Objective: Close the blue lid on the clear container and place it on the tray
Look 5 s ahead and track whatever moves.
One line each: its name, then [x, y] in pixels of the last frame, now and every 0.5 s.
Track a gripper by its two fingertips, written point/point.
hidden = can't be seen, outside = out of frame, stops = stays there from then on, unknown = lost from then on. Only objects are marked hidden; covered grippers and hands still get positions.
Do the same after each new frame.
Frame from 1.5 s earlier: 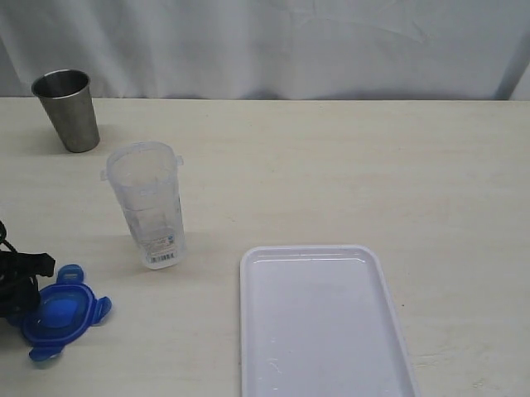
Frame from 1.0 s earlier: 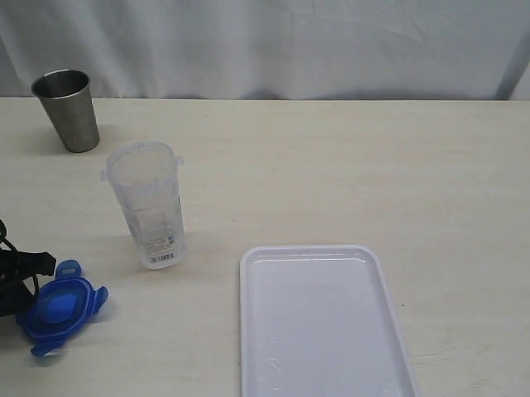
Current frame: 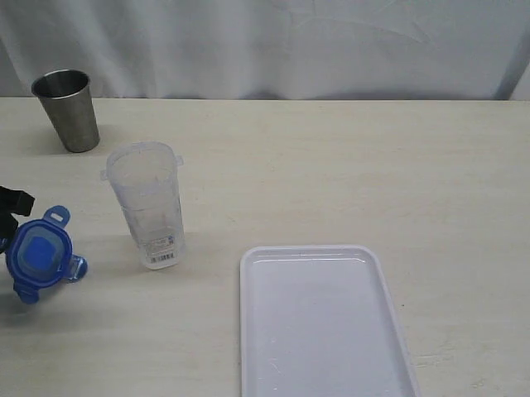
blue lid: [40, 254] [73, 191] [107, 128] [140, 65] hidden hidden [106, 7] [118, 49] [131, 94] [130, 90] [130, 86]
left gripper: [10, 237]/[4, 247] [45, 170]/[39, 180] [81, 104]/[74, 113] [116, 37]/[109, 46] outside outside [103, 2]/[93, 7] [107, 39]/[100, 47] [113, 79]/[108, 91] [113, 76]/[109, 88] [114, 73]/[110, 85]

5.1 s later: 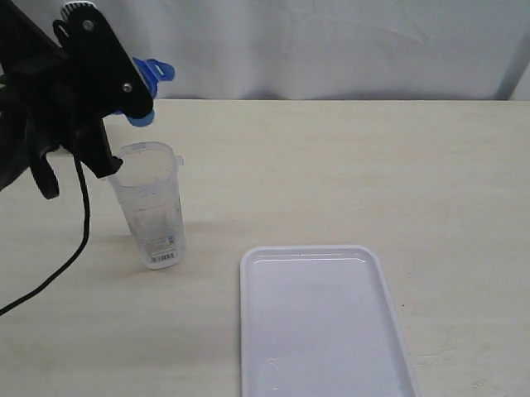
blue lid: [130, 85] [135, 95] [140, 106] [145, 116] [143, 111] [137, 116] [136, 120] [139, 125] [138, 125] [132, 112] [125, 91]
left gripper: [114, 73]/[110, 84] [117, 83]/[114, 95] [120, 94]/[117, 105] [123, 104]/[121, 116] [121, 99]/[120, 111] [115, 102]/[115, 115] [114, 102]/[114, 116] [118, 108]/[117, 122] [117, 108]/[117, 122] [112, 93]/[112, 108] [107, 72]/[107, 87]

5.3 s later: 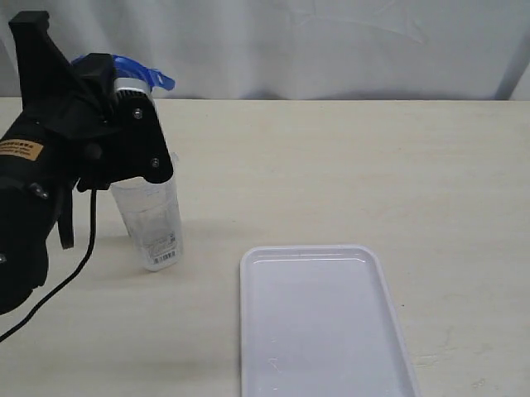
blue lid: [121, 78] [140, 96] [136, 98] [155, 64] [196, 74] [150, 39] [108, 4] [111, 9] [115, 49] [108, 97] [140, 73]
left gripper: [104, 60]/[104, 74] [127, 79]/[125, 93] [122, 82]/[121, 96] [135, 46]/[131, 56] [171, 47]/[166, 57] outside outside outside [108, 30]/[100, 42] [98, 73]/[89, 85] [118, 47]/[114, 61]

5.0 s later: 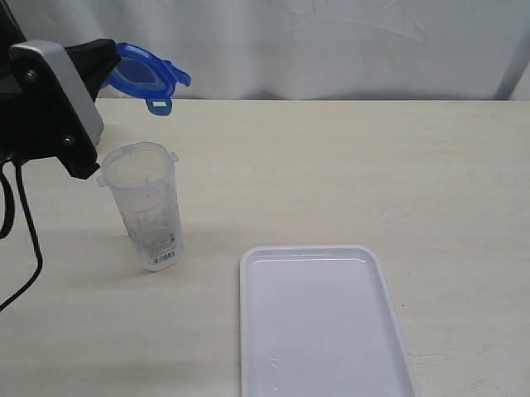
blue lid: [140, 73] [150, 115] [150, 115] [145, 110] [123, 86] [124, 73] [140, 96] [151, 114] [153, 126] [148, 132] [140, 142]
left gripper: [118, 47]/[114, 61] [137, 89]/[132, 103] [137, 89]/[132, 103] [130, 84]/[126, 98] [104, 60]/[101, 75] [104, 48]/[101, 63] [122, 71]/[119, 86] [135, 90]/[132, 104] [141, 106]/[137, 120] [139, 120]/[136, 133] [130, 139]/[127, 151]

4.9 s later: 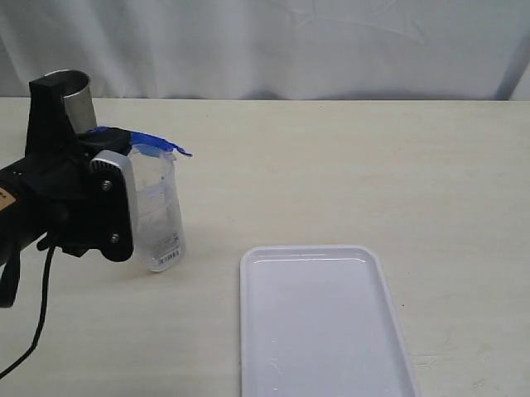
blue lid: [139, 141] [143, 146] [147, 151] [147, 156] [138, 153] [140, 157] stops
left gripper: [129, 134]/[127, 147] [133, 157]/[130, 168] [137, 177]/[133, 186] [137, 181]/[134, 193] [128, 179]/[128, 191] [132, 184]/[131, 200] [119, 157]/[126, 201] [85, 124]/[100, 188] [81, 86]/[92, 132] [96, 63]/[97, 77] [53, 104]/[62, 137]

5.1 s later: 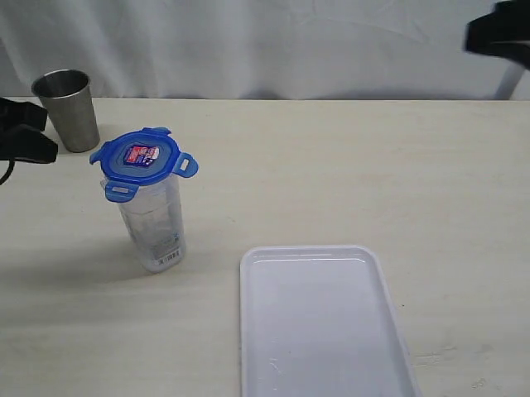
left gripper: [46, 114]/[57, 151] [77, 134]/[79, 161] [84, 140]/[87, 171] [89, 143]/[92, 176] [89, 141]/[91, 173] [89, 137]/[91, 169] [88, 133]/[88, 164] [87, 130]/[87, 161] [102, 152]/[100, 178] [122, 181]/[117, 200] [132, 200]/[125, 216]
right gripper: [468, 28]/[465, 46] [252, 103]/[255, 124] [197, 122]/[201, 139] [166, 126]/[171, 140] [169, 145]/[175, 159] [168, 154]/[175, 168] [168, 167]/[175, 181] [171, 175]/[179, 191] [181, 167]/[188, 182] [191, 155]/[198, 169] [198, 147]/[205, 161]

